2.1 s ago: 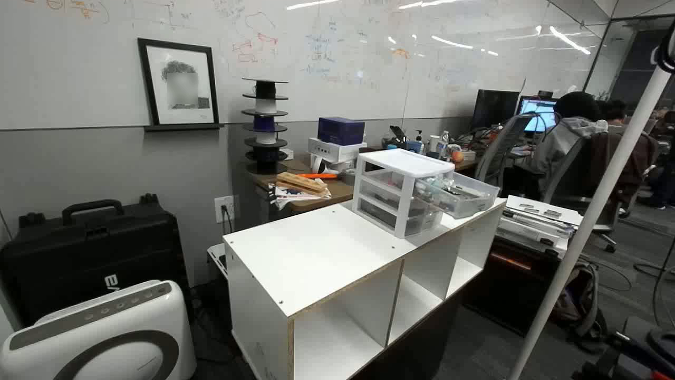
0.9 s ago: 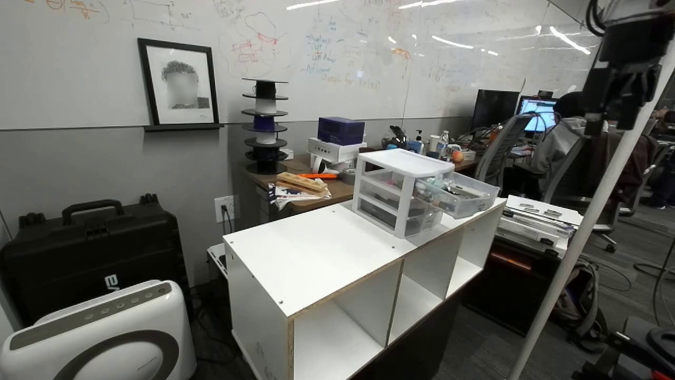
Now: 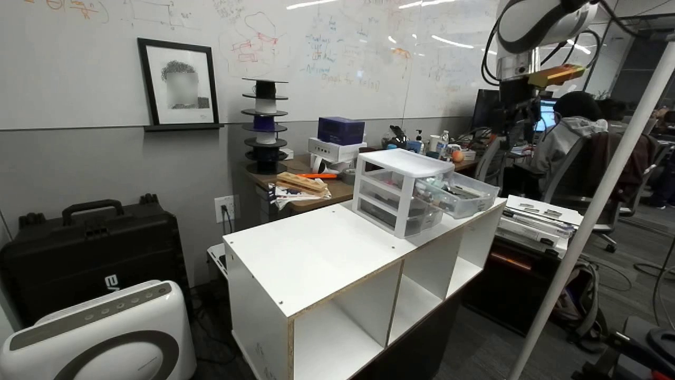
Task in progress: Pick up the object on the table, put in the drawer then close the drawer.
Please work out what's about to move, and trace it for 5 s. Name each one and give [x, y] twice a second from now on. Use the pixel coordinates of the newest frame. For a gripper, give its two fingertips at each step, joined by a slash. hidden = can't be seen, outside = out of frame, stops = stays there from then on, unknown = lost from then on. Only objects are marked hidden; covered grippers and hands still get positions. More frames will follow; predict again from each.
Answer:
small pale object: hidden hidden hidden hidden hidden hidden hidden [470, 147] [469, 138] [461, 151] [454, 160]
gripper: [529, 140]/[507, 149] [507, 162]/[496, 172] [479, 185]/[468, 195] [465, 197]/[457, 205] [466, 199]/[463, 201] [467, 198]/[464, 200] [467, 187]/[464, 189] [472, 147]/[469, 148] [472, 139]/[469, 141] [465, 154]/[463, 156] [454, 157]/[452, 160]

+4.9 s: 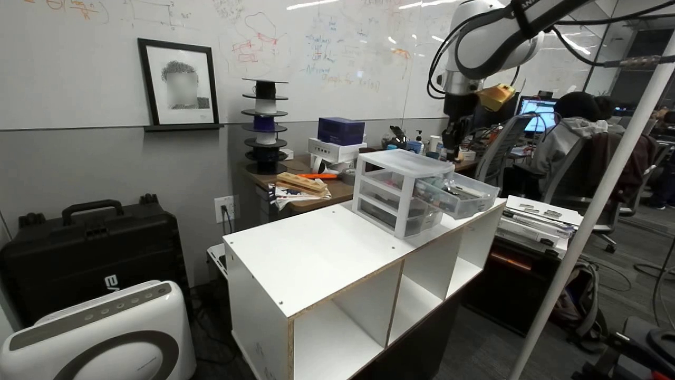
small pale object: [450, 159] [469, 175] [486, 193] [496, 202] [490, 193] [486, 191] [474, 193] [469, 196] stops
gripper: [454, 157]/[451, 160] [475, 165]/[473, 168] [496, 200]/[495, 204] [485, 195]/[482, 198] [474, 173]/[471, 174] [477, 187]/[472, 188] [459, 188]/[454, 189] [470, 187]/[451, 192] [504, 178]/[479, 185] [525, 180]/[502, 192] [534, 204]/[513, 219]

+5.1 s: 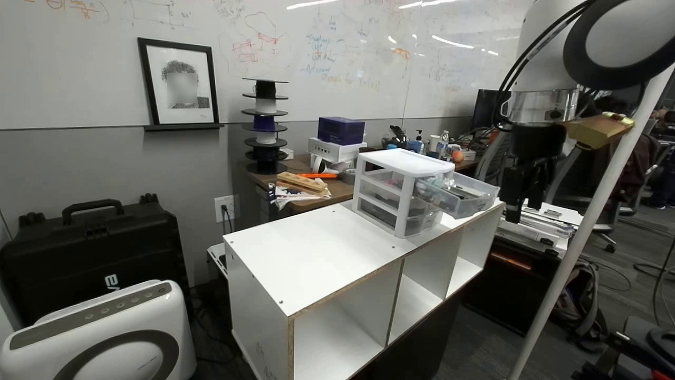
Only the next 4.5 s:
small pale object: [468, 197] [465, 196] [454, 193] hidden hidden hidden hidden hidden hidden hidden
clear plastic drawer: [456, 194] [453, 193] [440, 189] [428, 184] [416, 179] [407, 175] stops
gripper: [533, 207]/[513, 221] [517, 219]/[508, 223] [486, 209]/[484, 209] [467, 200]/[464, 201] [442, 190]/[440, 190] [450, 192]/[443, 194] [507, 187]/[489, 197] [538, 160]/[521, 170] [556, 139]/[540, 140] [559, 138]/[543, 138]

